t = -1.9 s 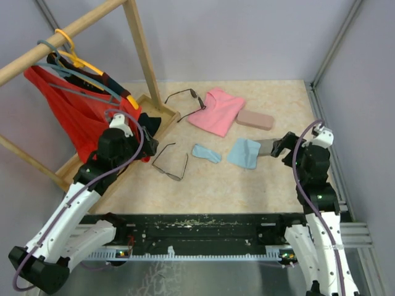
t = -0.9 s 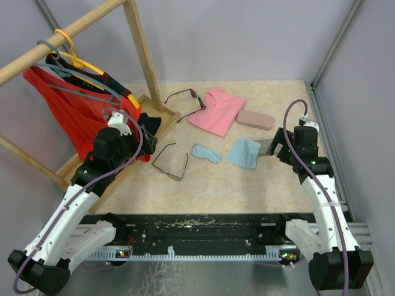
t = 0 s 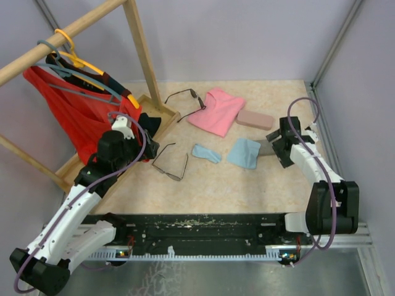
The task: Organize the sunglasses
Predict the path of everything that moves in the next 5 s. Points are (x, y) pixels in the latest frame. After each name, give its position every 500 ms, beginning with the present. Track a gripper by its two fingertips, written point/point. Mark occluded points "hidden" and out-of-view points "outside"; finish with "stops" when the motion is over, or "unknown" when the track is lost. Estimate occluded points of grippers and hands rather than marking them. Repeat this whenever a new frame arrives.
grey glasses case with green lining: (265, 148) (265, 148) (266, 148) (269, 147) (269, 147) (269, 147) (274, 146) (278, 143) (243, 161) (218, 181) (214, 182)
robot's right gripper: (271, 142)/(282, 161) (268, 138)/(277, 157) (269, 141)/(276, 155) (282, 138)/(288, 149) (273, 137)/(284, 155) (268, 139)/(278, 155) (277, 139)/(285, 152) (288, 130)/(299, 142) (235, 151)/(251, 153) (210, 175)/(225, 173) (203, 175)/(222, 173)

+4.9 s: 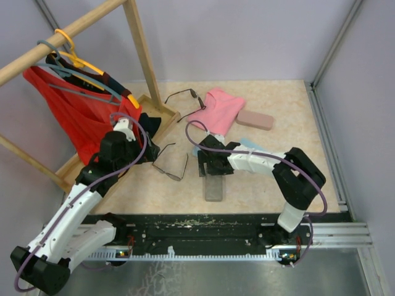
grey glasses case with green lining: (214, 182) (214, 182) (214, 182) (214, 182) (214, 182) (214, 182) (213, 182) (212, 178) (215, 155) (216, 149) (223, 154)
robot's left gripper: (138, 150)/(158, 148) (146, 151)/(165, 148) (190, 172)/(211, 176) (197, 181)/(218, 182) (201, 181)/(221, 181) (202, 181)/(223, 181) (204, 181)/(221, 182) (205, 179)/(220, 180) (208, 151)/(222, 156) (209, 145)/(217, 159) (218, 145)/(219, 169)
robot's right gripper: (203, 175)/(222, 173) (212, 158)/(230, 160) (250, 146)/(266, 156) (251, 152)/(266, 161) (252, 153)/(267, 161) (252, 156)/(267, 163) (252, 156)/(267, 163) (253, 155)/(269, 163) (249, 147)/(262, 146) (240, 160)/(244, 139) (232, 176)/(227, 144)

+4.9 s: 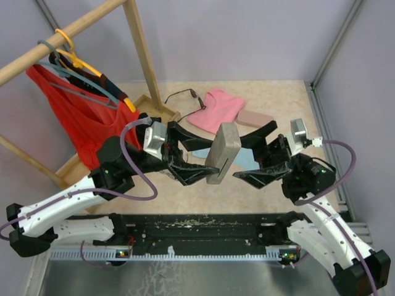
grey glasses case with green lining: (223, 154) (227, 158) (228, 158) (229, 157) (224, 139) (219, 128) (220, 130) (223, 136) (225, 139) (223, 138) (212, 163)
robot's left gripper: (217, 145)/(219, 168) (223, 149)/(222, 173) (224, 149)/(223, 173) (225, 149)/(224, 173) (215, 134)/(221, 155) (203, 124)/(215, 139) (193, 119)/(210, 140) (175, 119)/(192, 139) (170, 124)/(190, 137) (154, 127)/(175, 136) (152, 133)/(174, 141)
robot's right gripper: (234, 171)/(229, 141) (227, 177)/(222, 145) (226, 178)/(220, 147) (224, 174)/(220, 151) (221, 153)/(224, 135) (217, 139)/(226, 129) (217, 143)/(226, 133) (224, 151)/(233, 137) (225, 149)/(235, 135) (225, 146)/(238, 131) (220, 168)/(221, 154)

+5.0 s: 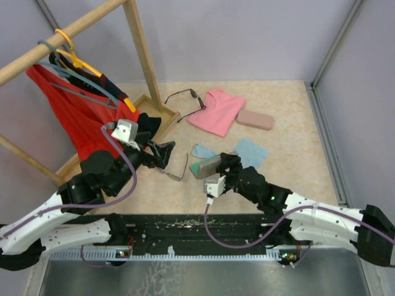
grey glasses case with green lining: (212, 165) (207, 165) (211, 167) (210, 171) (210, 175) (212, 179) (214, 186) (214, 190) stops
robot's left gripper: (152, 133)/(174, 142) (150, 138)/(172, 146) (150, 139)/(172, 147) (150, 140)/(172, 147) (150, 141)/(171, 148) (151, 142)/(172, 149) (152, 143)/(174, 150) (153, 143)/(175, 151) (167, 149)/(188, 159) (171, 152)/(191, 163) (188, 166)/(202, 177)
robot's right gripper: (220, 168)/(221, 154) (213, 167)/(210, 156) (217, 170)/(215, 159) (215, 175)/(212, 164) (216, 180)/(213, 166) (216, 186)/(213, 170) (221, 197)/(216, 179) (220, 205)/(217, 185) (209, 186)/(225, 173) (216, 190)/(237, 195) (231, 179)/(249, 190)

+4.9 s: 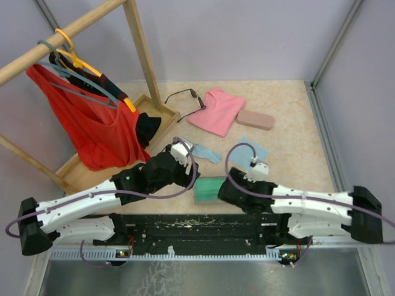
robot's left gripper: (184, 163)/(200, 174) (201, 172)/(211, 187) (210, 176)/(215, 186) (214, 178)/(215, 179) (209, 181)/(209, 181) (204, 184)/(204, 184) (205, 187)/(205, 187) (206, 193)/(207, 193) (205, 195)/(207, 196) (204, 189)/(207, 190) (194, 181)/(198, 182)
robot's right gripper: (226, 183)/(246, 192) (237, 170)/(253, 180) (234, 167)/(251, 175) (236, 170)/(251, 178) (236, 170)/(252, 179) (235, 176)/(251, 185) (231, 175)/(248, 183) (223, 180)/(240, 185) (218, 186)/(233, 188) (221, 186)/(228, 186) (222, 182)/(226, 182)

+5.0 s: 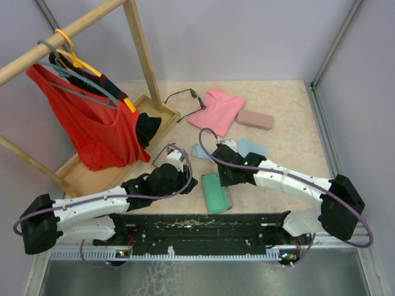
grey glasses case with green lining: (217, 193) (221, 176) (228, 147) (220, 132) (216, 138) (213, 143) (211, 146) stops
crumpled light blue cloth: (206, 154) (206, 154) (206, 154) (206, 154) (206, 154) (206, 157) (206, 161) (206, 164) stops
robot's left gripper: (193, 181)/(197, 182) (184, 175)/(189, 177) (180, 174)/(186, 176) (175, 170)/(180, 171) (170, 168)/(176, 169) (169, 168)/(175, 169) (169, 168)/(175, 169) (168, 168)/(174, 169) (167, 169)/(174, 170) (166, 168)/(174, 170) (169, 161)/(177, 162)
robot's right gripper: (222, 182)/(226, 181) (223, 164)/(226, 162) (229, 132)/(231, 129) (216, 121)/(218, 118) (211, 128)/(211, 125) (209, 132)/(209, 129) (205, 140)/(205, 137) (204, 142)/(205, 135) (201, 145)/(204, 126) (200, 127)/(212, 108) (234, 131)/(256, 132)

